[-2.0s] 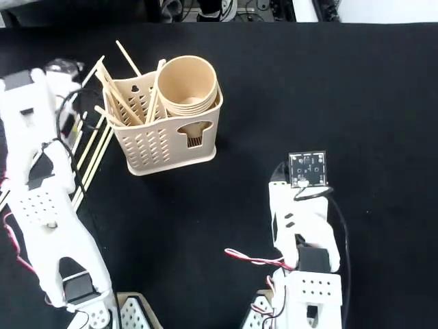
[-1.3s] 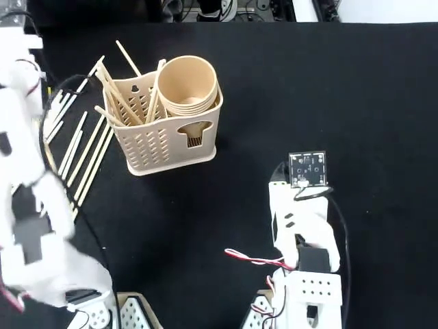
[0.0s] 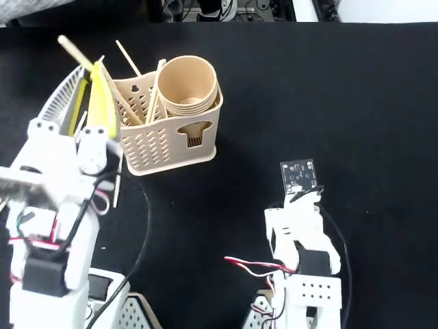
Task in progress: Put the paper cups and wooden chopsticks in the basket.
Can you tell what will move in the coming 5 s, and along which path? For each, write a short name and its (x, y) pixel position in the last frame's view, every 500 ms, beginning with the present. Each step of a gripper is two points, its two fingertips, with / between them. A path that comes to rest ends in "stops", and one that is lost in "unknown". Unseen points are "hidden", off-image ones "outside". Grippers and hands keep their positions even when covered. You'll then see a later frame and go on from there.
wooden chopstick: (101, 80) (125, 71) (146, 98) (149, 101) stops
wooden chopstick: (65, 161) (65, 161) hidden (65, 161) (65, 161) (65, 161) (65, 158) (42, 149) (26, 137) (24, 108) (82, 82)
wooden chopstick: hidden (65, 173) hidden (65, 173) (65, 173) (65, 173) (68, 182) (71, 186) (73, 187) (73, 187) hidden
left gripper: (85, 65)/(96, 62) (118, 62)/(127, 62) (107, 83)/(140, 75) (38, 126)/(68, 124) (14, 163)/(45, 167) (45, 136)/(74, 138) (63, 125)/(79, 125) (41, 120)/(51, 120) (21, 110)/(30, 108) (0, 85)/(3, 82) (58, 80)/(71, 73)

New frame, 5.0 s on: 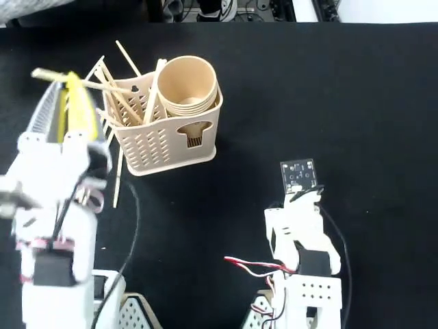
wooden chopstick: (82, 82) (122, 120) (126, 120) stops
wooden chopstick: hidden hidden (73, 187) (73, 187) (75, 178) (60, 130) (36, 110) (47, 73) (66, 53) (111, 67) (162, 119)
wooden chopstick: (87, 168) hidden (87, 168) (87, 168) (82, 167) (63, 123) (38, 106) (48, 72) (68, 53) (111, 64) (152, 100)
wooden chopstick: (91, 169) hidden (91, 169) (91, 169) (83, 168) (63, 130) (41, 123) (79, 162) hidden hidden (79, 162)
wooden chopstick: (93, 182) hidden (93, 182) (94, 182) (108, 181) (116, 181) stops
left gripper: (58, 80)/(71, 73) (97, 81)/(131, 74) (38, 110)/(73, 111) (60, 133)/(91, 133) (73, 141)/(89, 141) (59, 118)/(67, 118) (36, 100)/(45, 99) (41, 77)/(56, 72) (63, 56)/(76, 50) (88, 61)/(105, 55) (58, 83)/(95, 75)

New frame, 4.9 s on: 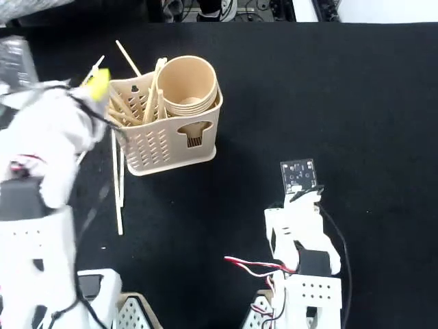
wooden chopstick: (74, 97) (74, 97) (74, 97) (67, 100) (45, 109) (27, 108) (27, 86) (33, 81) (87, 66) (119, 103) (125, 115)
wooden chopstick: hidden (41, 135) (41, 135) (41, 136) (39, 138) (35, 139) (57, 149) (65, 136) (55, 119) (50, 112) (49, 111)
wooden chopstick: hidden (31, 143) (31, 143) (34, 145) (36, 146) (36, 145) (52, 155) hidden hidden hidden hidden
wooden chopstick: hidden (29, 159) (29, 159) (31, 161) (36, 162) (42, 160) (67, 162) (91, 159) hidden hidden hidden
wooden chopstick: hidden (31, 166) (30, 166) (31, 172) (35, 178) (48, 175) (66, 157) (101, 154) (111, 158) hidden hidden
left gripper: (68, 79)/(107, 69) (17, 99)/(48, 97) (28, 111)/(56, 111) (37, 121)/(57, 122) (39, 125)/(47, 126) (26, 111)/(34, 109) (28, 90)/(38, 88) (31, 82)/(42, 77) (88, 81)/(99, 77) (107, 84)/(132, 79) (54, 90)/(74, 83)

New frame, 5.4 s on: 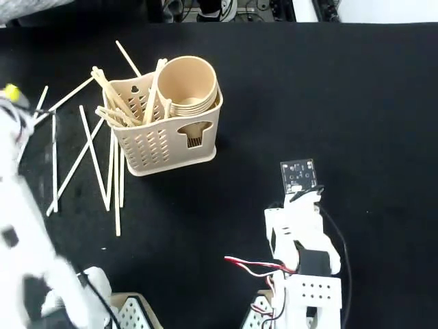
wooden chopstick: (49, 111) (49, 111) (49, 110) (49, 109) (49, 108) (40, 87) (78, 127) stops
wooden chopstick: (55, 161) (55, 161) hidden hidden (47, 158) (17, 141) (39, 147) (44, 84) (60, 58) (93, 88) (126, 119)
left gripper: (0, 95)/(12, 86) (34, 127)/(66, 123) (39, 127)/(69, 121) (41, 128)/(64, 123) (41, 130)/(52, 128) (3, 113)/(11, 111) (21, 89)/(30, 85) (22, 51)/(34, 47) (22, 39)/(38, 34) (18, 65)/(43, 60) (14, 91)/(47, 86)

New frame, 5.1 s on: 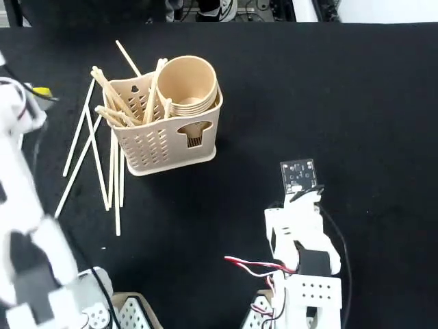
wooden chopstick: (78, 167) (78, 167) (72, 168) (65, 171) (62, 175) (60, 175) (60, 175) hidden hidden hidden (61, 175)
wooden chopstick: (79, 127) (79, 127) (74, 128) (67, 129) (66, 129) (66, 129) (66, 129) hidden hidden hidden (66, 129)
wooden chopstick: (96, 157) (96, 157) (80, 157) (61, 151) (49, 140) (36, 132) (48, 131) (90, 71) (119, 80) (149, 104) (149, 104)
left gripper: (14, 95)/(48, 90) (52, 113)/(81, 109) (67, 115)/(84, 115) (62, 109)/(70, 109) (43, 93)/(51, 90) (17, 76)/(27, 70) (14, 79)/(25, 76) (56, 40)/(68, 36) (71, 37)/(91, 32) (56, 68)/(95, 61) (20, 113)/(49, 111)

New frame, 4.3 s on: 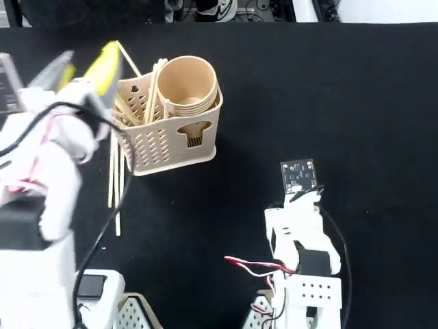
wooden chopstick: hidden (66, 129) (65, 129) (61, 130) (50, 127) (24, 112) (29, 87) (56, 61) (102, 67) (133, 106) (133, 106)
left gripper: (71, 51)/(114, 43) (26, 100)/(58, 97) (36, 129)/(63, 128) (48, 129)/(64, 129) (47, 121)/(55, 121) (20, 108)/(29, 107) (25, 85)/(35, 82) (56, 65)/(68, 60) (100, 72)/(115, 67) (83, 79)/(116, 73) (34, 119)/(68, 117)

